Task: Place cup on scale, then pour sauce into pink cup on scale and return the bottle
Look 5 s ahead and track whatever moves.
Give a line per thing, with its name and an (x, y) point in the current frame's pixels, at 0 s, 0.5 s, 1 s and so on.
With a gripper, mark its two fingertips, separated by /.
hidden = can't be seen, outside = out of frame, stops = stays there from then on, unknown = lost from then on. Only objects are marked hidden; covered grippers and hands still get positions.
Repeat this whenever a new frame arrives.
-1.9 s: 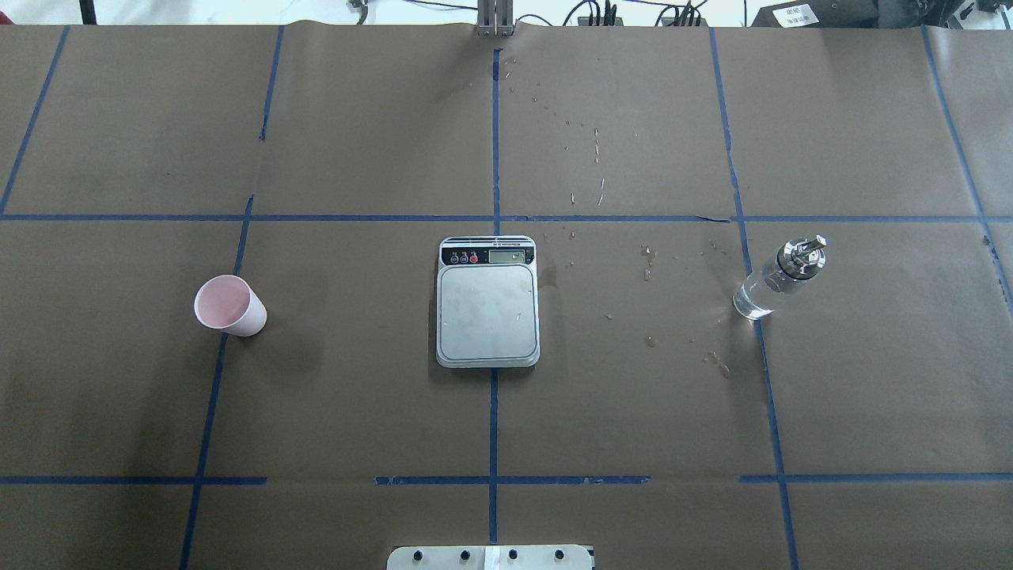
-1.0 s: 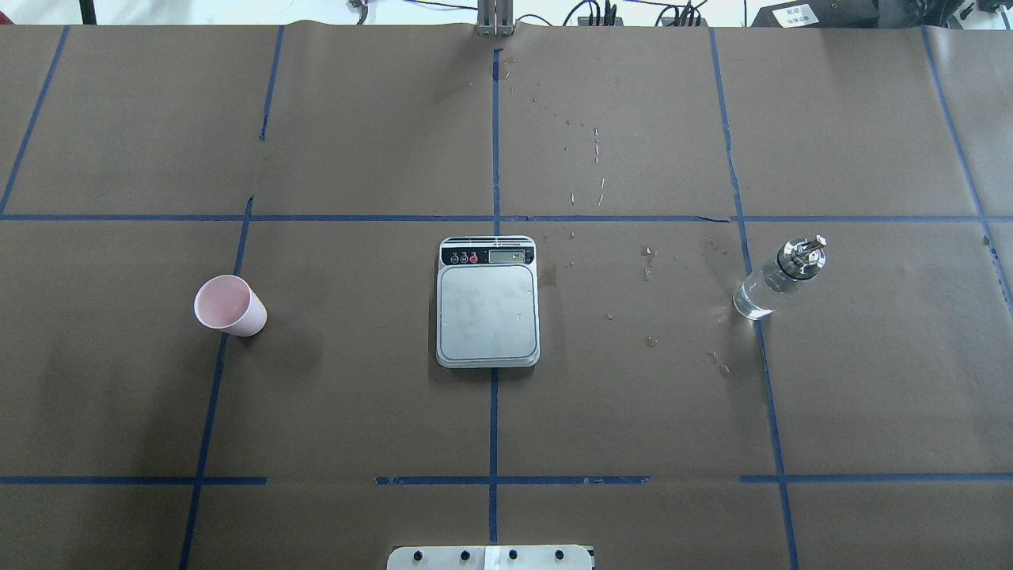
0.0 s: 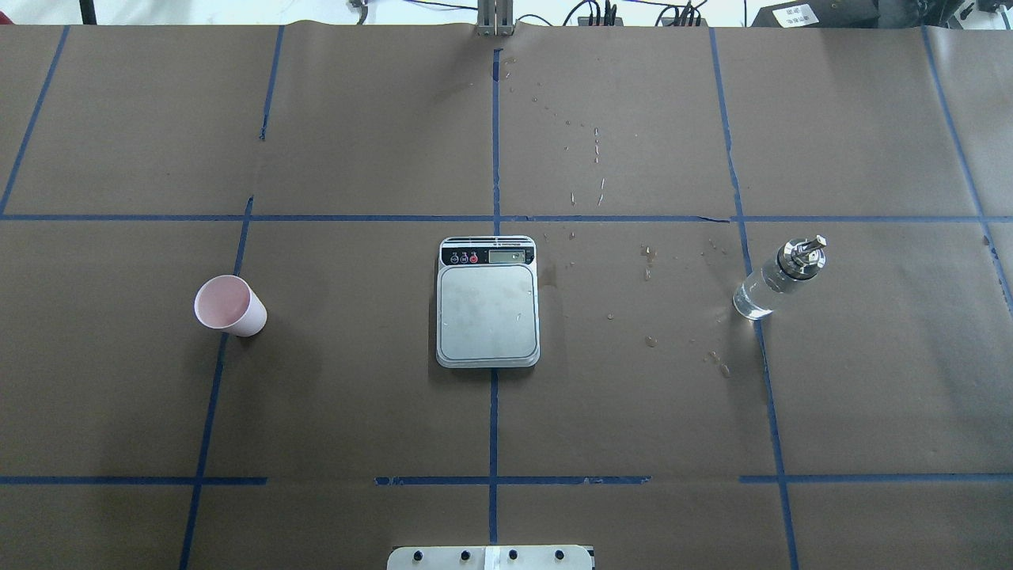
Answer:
pink cup: (231, 306) (231, 306) (231, 306) (231, 306) (231, 306) (231, 306) (234, 306) (248, 301) (346, 279) (462, 283) (486, 281)
left gripper: outside outside (166, 212)/(166, 222) (181, 267)/(181, 276) (202, 276)/(202, 286) (209, 282)/(209, 291) (209, 294)/(208, 304) (225, 292)/(224, 300) (334, 264)/(333, 272) (466, 264)/(466, 272) (495, 264)/(495, 272)

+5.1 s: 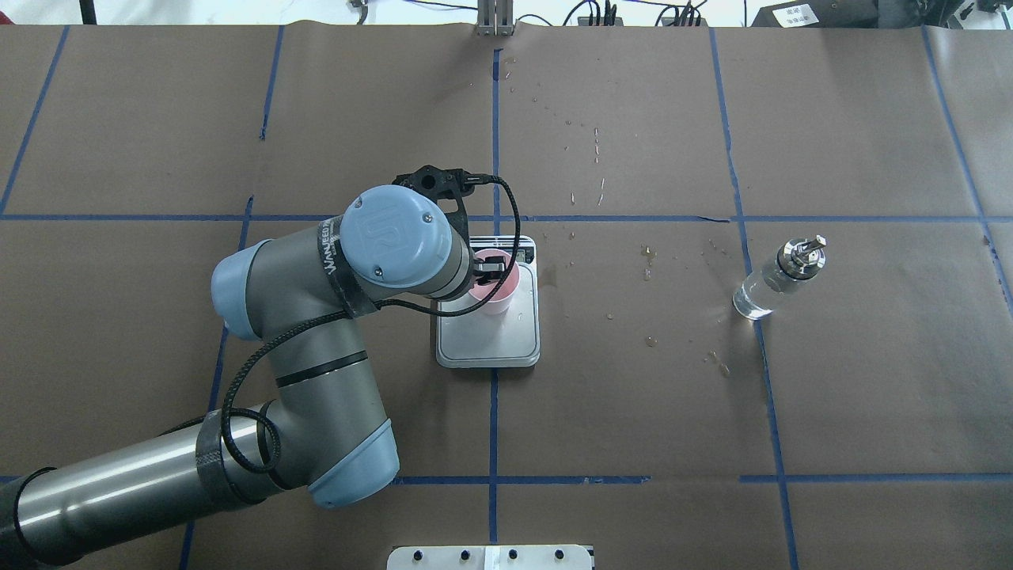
left gripper: (503, 264)/(503, 272) (472, 271)/(471, 284) (307, 275)/(302, 290) (112, 199)/(106, 212) outside outside outside outside outside outside outside
right gripper: outside outside outside outside (956, 179)/(954, 168) (884, 238)/(882, 227) (848, 286)/(840, 272) (812, 317)/(807, 298) (771, 325)/(782, 305) (744, 320)/(771, 302) (741, 314)/(774, 296)

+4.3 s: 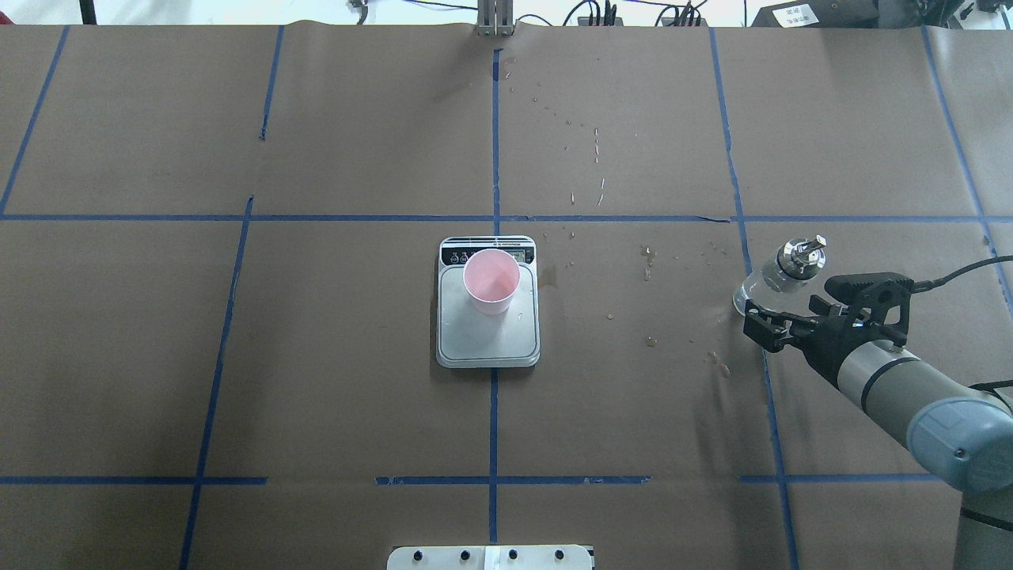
clear glass bottle with metal spout: (777, 280) (777, 280) (777, 280) (777, 280) (777, 280) (777, 280) (772, 275) (770, 270) (746, 248) (720, 223) (693, 198)
right gripper: (745, 323)/(769, 304) (742, 316)/(773, 298) (739, 310)/(776, 293) (736, 303)/(779, 287) (736, 295)/(782, 280) (740, 287)/(785, 274) (744, 279)/(783, 269) (743, 270)/(782, 262) (719, 250)/(761, 241) (692, 228)/(736, 217) (665, 206)/(711, 193)

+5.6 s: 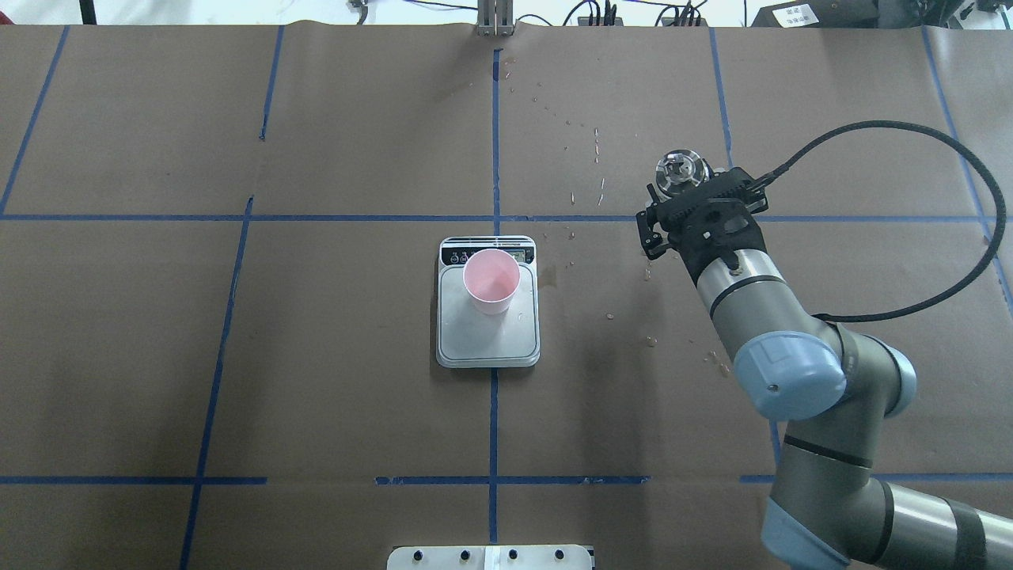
clear glass bottle with metal spout: (674, 190) (660, 196) (647, 202) (636, 202) (626, 199) (617, 197) (609, 204) (605, 212) stops
right gripper: (649, 199)/(696, 184) (647, 189)/(677, 196) (645, 179)/(658, 209) (636, 174)/(642, 213) (624, 172)/(627, 213) (613, 170)/(613, 214) (598, 179)/(598, 223) (594, 186)/(594, 230) stops

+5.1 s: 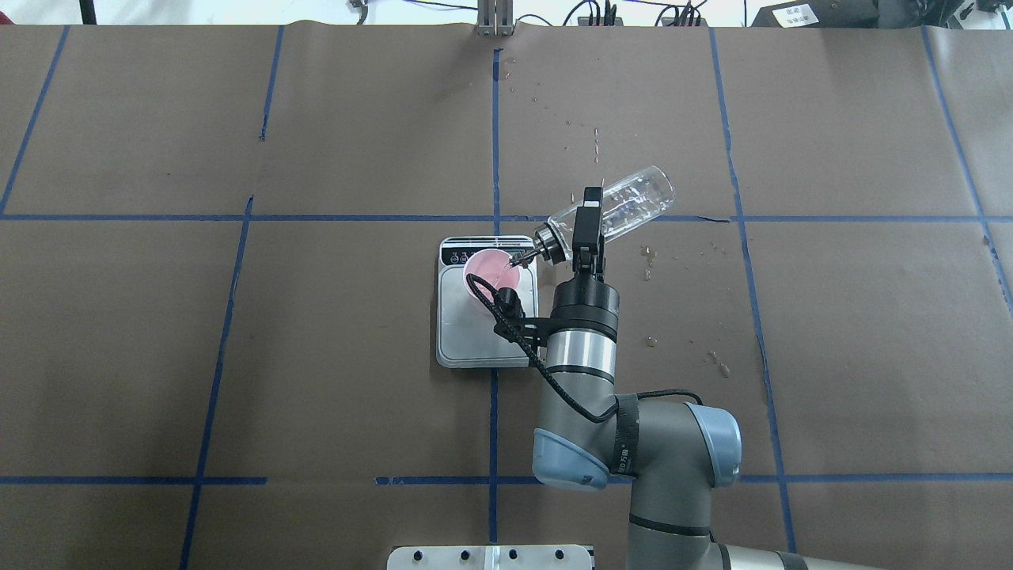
clear glass bottle with metal spout: (605, 214) (604, 213) (602, 211) (596, 216) (607, 220) (632, 223) (671, 223) (738, 245) (758, 261) (752, 275) (750, 280)
right gripper: (594, 188)/(594, 233) (593, 188)/(593, 232) (592, 184)/(592, 228) (597, 186)/(603, 228) (611, 206)/(624, 222) (616, 238)/(659, 210) (644, 233)/(692, 225) (708, 245)/(753, 239) (728, 258)/(771, 252) (722, 270)/(765, 264) (722, 275)/(765, 269)

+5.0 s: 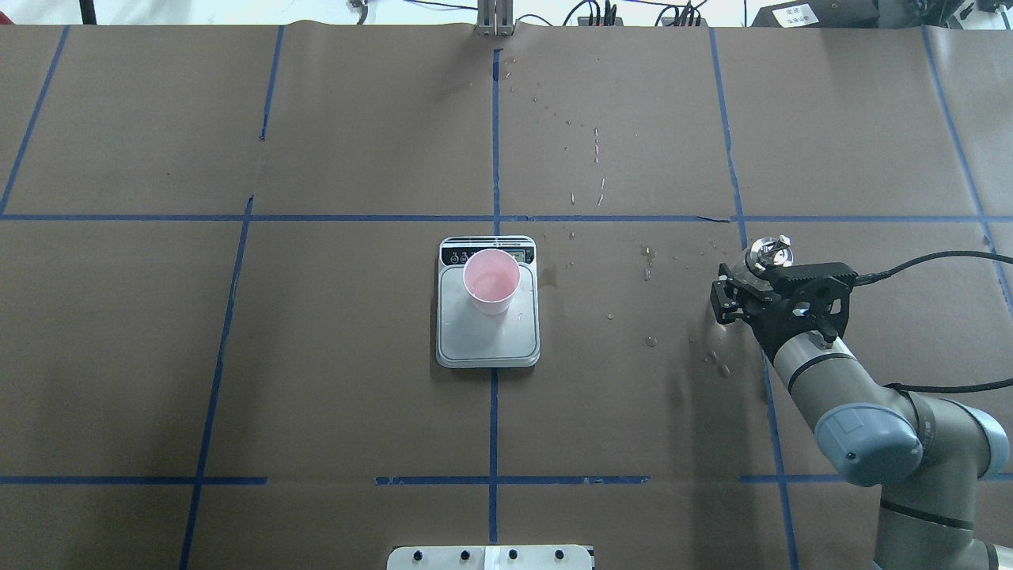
right gripper: (722, 275)/(765, 269) (722, 277)/(765, 271) (717, 280)/(767, 269) (710, 288)/(765, 276) (709, 309)/(766, 296) (724, 345)/(790, 328) (781, 350)/(798, 325) (884, 325)/(876, 301) (985, 301)/(965, 279) outside outside

